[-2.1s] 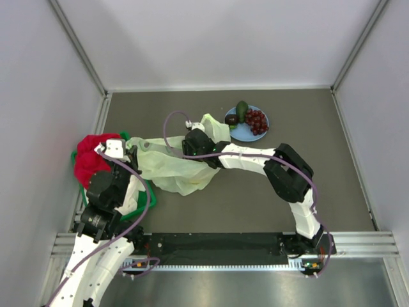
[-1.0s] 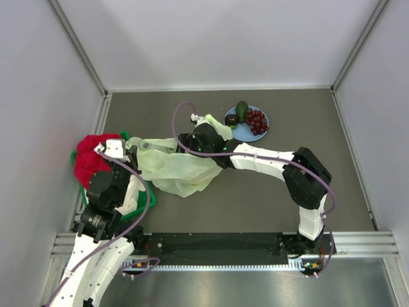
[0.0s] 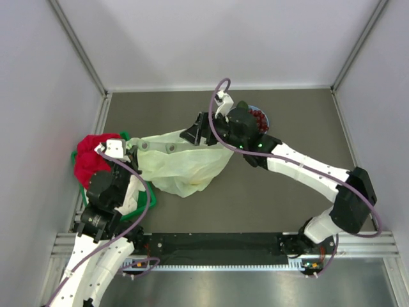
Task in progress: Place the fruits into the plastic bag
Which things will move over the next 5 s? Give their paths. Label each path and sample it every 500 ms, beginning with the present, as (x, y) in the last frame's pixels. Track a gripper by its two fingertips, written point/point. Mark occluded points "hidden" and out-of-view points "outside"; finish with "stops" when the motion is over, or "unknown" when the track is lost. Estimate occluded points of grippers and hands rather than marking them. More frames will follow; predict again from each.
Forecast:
bunch of red grapes: (257, 122) (257, 122) (257, 122) (257, 122) (257, 122) (257, 122) (257, 122) (258, 123) (260, 123) (262, 123) (266, 123)
robot's right gripper: (181, 133)/(196, 131) (206, 120)/(224, 117) (243, 119)/(264, 120) (255, 129)/(277, 131) (246, 119)/(266, 117) (247, 122)/(267, 118) (247, 126)/(266, 120) (249, 126)/(264, 121) (253, 125)/(263, 122) (257, 124)/(266, 122) (261, 122)/(270, 121)

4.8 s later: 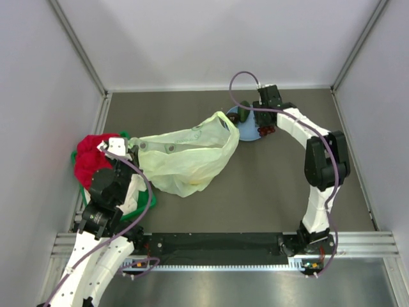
pale green plastic bag: (187, 157) (187, 157) (187, 157) (187, 157) (187, 157) (187, 157) (187, 157) (181, 160) stops
bunch of red grapes: (265, 123) (268, 123) (261, 110) (230, 124) (204, 137) (188, 144) (181, 135) (184, 155) (182, 166) (185, 169) (179, 159)
robot's right gripper: (259, 123)/(269, 122) (261, 124)/(270, 123) (254, 113)/(263, 111) (222, 127)/(229, 121) (199, 144)/(205, 136) (184, 150)/(189, 144) (176, 141)/(182, 134) (183, 159)/(189, 152) (179, 172)/(185, 165) (182, 174)/(189, 167) (177, 156)/(184, 151)

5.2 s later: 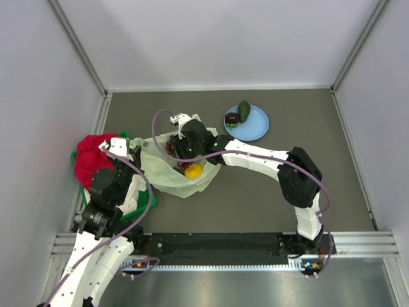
bunch of red grapes: (177, 154) (181, 174) (180, 171) (182, 172) (183, 170) stops
yellow-orange citrus fruit: (194, 171) (196, 180) (194, 178) (195, 178) (197, 174) stops
robot's right gripper: (174, 157)/(181, 152) (173, 180)/(180, 175) (172, 176)/(179, 171) (171, 179)/(182, 172) (172, 173)/(187, 164) (175, 158)/(189, 151) (173, 155)/(184, 144) (212, 124)/(227, 116) (240, 115)/(256, 114) (241, 107)/(256, 108) (237, 108)/(251, 111)

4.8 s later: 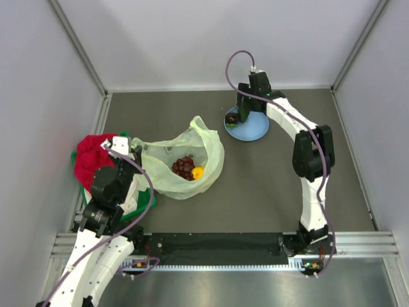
dark green avocado: (244, 111) (244, 111) (246, 112) (248, 115) (256, 105) (252, 103) (220, 103) (176, 138) (176, 150) (190, 157) (193, 158)
robot's right gripper: (237, 106)/(251, 108) (239, 113)/(253, 115) (239, 113)/(253, 115) (242, 114)/(253, 117) (249, 104)/(261, 106) (248, 102)/(260, 104) (210, 108)/(222, 103) (171, 149)/(181, 140) (171, 158)/(181, 150) (182, 158)/(193, 151) (182, 164)/(192, 157)

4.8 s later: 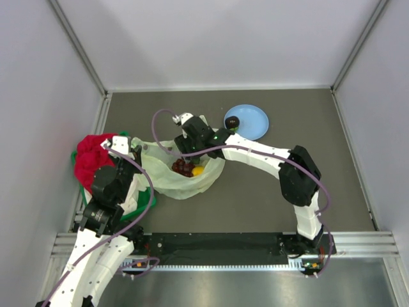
dark green avocado: (194, 155) (190, 164) (190, 164) (193, 162) (195, 159) (197, 157) stops
robot's right gripper: (183, 157)/(194, 151) (179, 169)/(190, 161) (177, 173)/(192, 161) (176, 168)/(193, 155) (172, 164)/(188, 151) (163, 171)/(177, 157) (168, 156)/(183, 140) (198, 126)/(217, 114) (226, 115)/(245, 110) (226, 121)/(241, 118) (224, 116)/(238, 114)

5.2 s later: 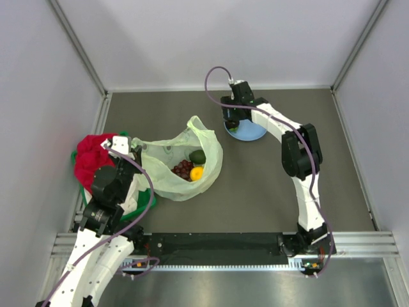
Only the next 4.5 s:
dark purple mangosteen: (232, 123) (233, 124) (234, 125) (237, 119) (239, 110) (230, 108) (208, 119) (187, 133) (177, 154) (178, 160)
robot's right gripper: (225, 118)/(240, 117) (226, 123)/(240, 121) (228, 123)/(240, 122) (232, 118)/(245, 116) (233, 105)/(247, 103) (225, 103)/(240, 99) (203, 119)/(217, 111) (177, 137)/(189, 125) (173, 158)/(183, 146) (175, 166)/(185, 156)

